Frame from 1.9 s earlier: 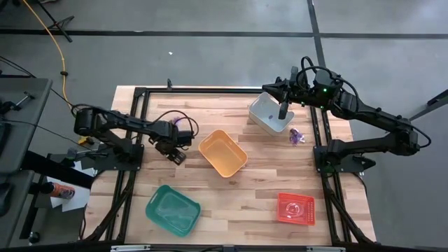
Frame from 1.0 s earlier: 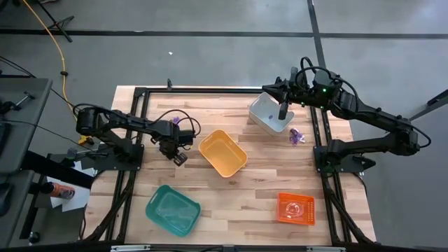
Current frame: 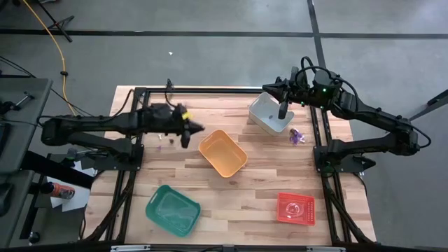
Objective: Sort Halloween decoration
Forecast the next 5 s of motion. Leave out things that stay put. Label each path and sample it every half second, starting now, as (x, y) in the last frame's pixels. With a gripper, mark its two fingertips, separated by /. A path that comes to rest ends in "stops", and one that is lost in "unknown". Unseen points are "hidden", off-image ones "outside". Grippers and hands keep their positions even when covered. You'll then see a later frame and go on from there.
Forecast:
small orange decoration: (204, 129) (211, 123) (219, 118) (225, 116) (224, 130) (222, 145) (221, 153) stops
robot's left gripper: (204, 128)/(204, 128) (217, 98)/(217, 98) (218, 97)/(218, 97) (225, 123)/(225, 123) (224, 148)/(224, 148) (219, 146)/(219, 150) (211, 108)/(212, 113) (196, 105)/(196, 105) stops
robot's right gripper: (263, 87)/(263, 87) (257, 96)/(257, 96) (256, 95)/(256, 95) (257, 91)/(257, 91) (258, 87)/(258, 87) (258, 87)/(258, 87) (257, 91)/(257, 91) (257, 94)/(257, 94) (275, 129)/(275, 129) (294, 146)/(295, 146) (294, 141)/(299, 142)

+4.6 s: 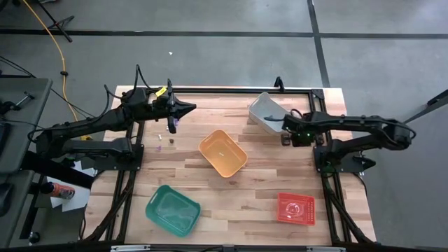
robot's right gripper: (297, 146)/(299, 146) (294, 141)/(299, 142) (293, 142)/(298, 143) (295, 142)/(296, 142) (297, 143)/(297, 143) (281, 135)/(281, 135) (260, 106)/(260, 106) (254, 109)/(254, 109) (273, 106)/(273, 106) (271, 115)/(271, 115) (269, 115)/(269, 115)

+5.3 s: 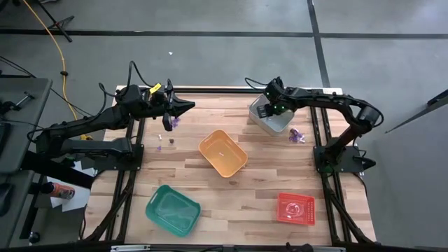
robot's left gripper: (195, 104)/(195, 104) (195, 106)/(195, 106) (195, 106)/(195, 106) (195, 105)/(195, 105) (178, 115)/(179, 116) (155, 141)/(159, 147) (156, 143)/(157, 150) (155, 143)/(157, 149) (157, 144)/(159, 151) stops
robot's right gripper: (267, 112)/(272, 111) (260, 97)/(263, 94) (250, 106)/(250, 106) (250, 107)/(250, 107) (250, 104)/(250, 104) (250, 106)/(250, 106) stops

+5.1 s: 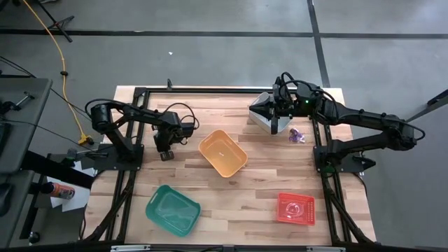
small purple decoration: hidden hidden hidden hidden (206, 90) (226, 99) (258, 112) hidden (265, 120) stops
robot's left gripper: (157, 148)/(158, 150) (158, 148)/(158, 148) (174, 132)/(174, 132) (199, 91)/(199, 91) (203, 91)/(203, 91) (228, 104)/(228, 104) (260, 116)/(260, 116) (267, 105)/(267, 106) (259, 101)/(262, 106) (226, 78)/(229, 85) (199, 101)/(200, 107)
robot's right gripper: (250, 108)/(250, 108) (250, 108)/(250, 108) (250, 108)/(250, 108) (249, 106)/(249, 106) (249, 106)/(249, 106) (251, 93)/(251, 93) stops

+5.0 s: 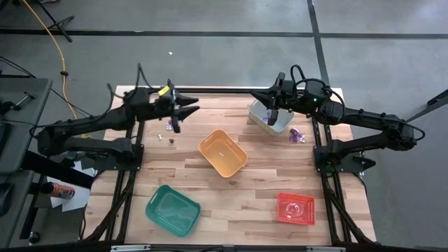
robot's left gripper: (199, 101)/(200, 107) (194, 107)/(194, 108) (195, 108)/(195, 109) (175, 112)/(180, 117) (165, 130)/(172, 134) (167, 137)/(173, 142) (166, 140)/(173, 145) (169, 139)/(174, 144) stops
robot's right gripper: (251, 92)/(251, 92) (251, 93)/(251, 93) (251, 94)/(251, 94) (250, 95)/(250, 95) (244, 99)/(244, 99) stops

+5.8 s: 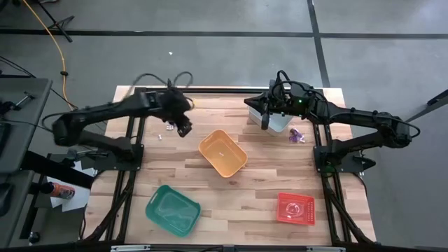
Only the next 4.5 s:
robot's left gripper: (189, 121)/(190, 124) (179, 156)/(178, 159) (165, 196)/(163, 200) (164, 201)/(163, 204) (164, 200)/(163, 203) (167, 201)/(164, 207) (165, 201)/(161, 209) (171, 171)/(165, 179) (175, 129)/(173, 138) (210, 81)/(214, 89)

